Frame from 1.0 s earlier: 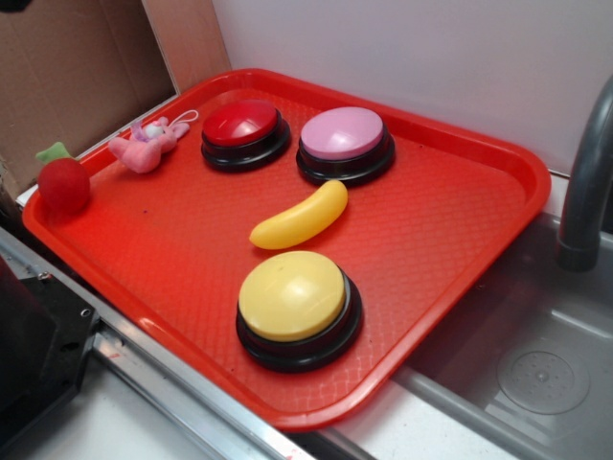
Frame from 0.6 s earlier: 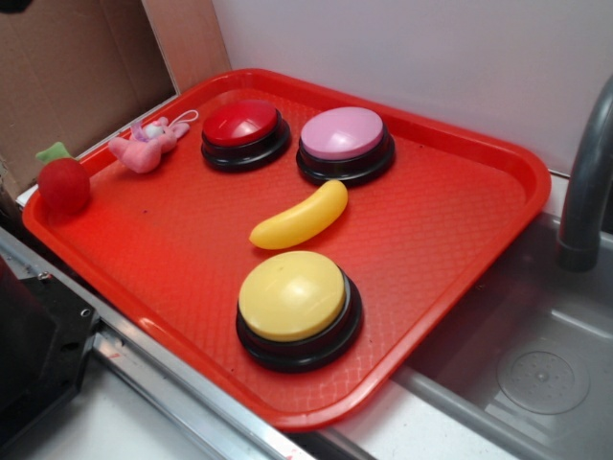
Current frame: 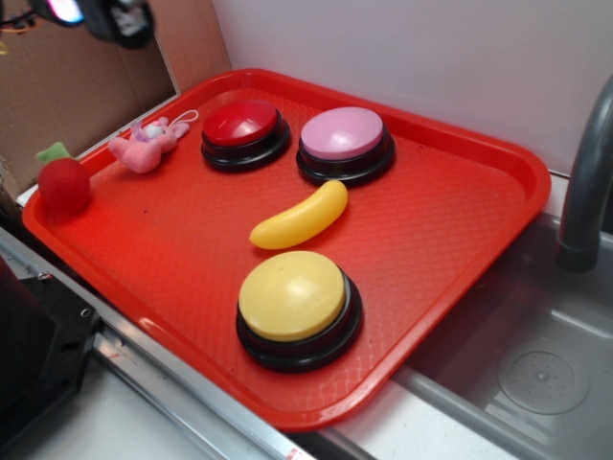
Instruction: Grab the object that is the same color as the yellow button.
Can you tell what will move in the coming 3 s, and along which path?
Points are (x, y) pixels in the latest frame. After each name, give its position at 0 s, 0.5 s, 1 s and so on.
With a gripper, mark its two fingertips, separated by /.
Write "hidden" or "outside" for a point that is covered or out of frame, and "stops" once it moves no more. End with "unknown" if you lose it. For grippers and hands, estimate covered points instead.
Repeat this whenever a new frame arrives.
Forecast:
yellow toy banana: (303, 219) (302, 219) (298, 219) (294, 220) (280, 207) (240, 158) (193, 94)
robot's right gripper: (91, 33)/(141, 47) (224, 110)/(292, 130) (266, 180)/(335, 195) (295, 201)/(360, 219) (297, 214)/(344, 227) (252, 144)/(292, 157) (166, 52)/(204, 60)

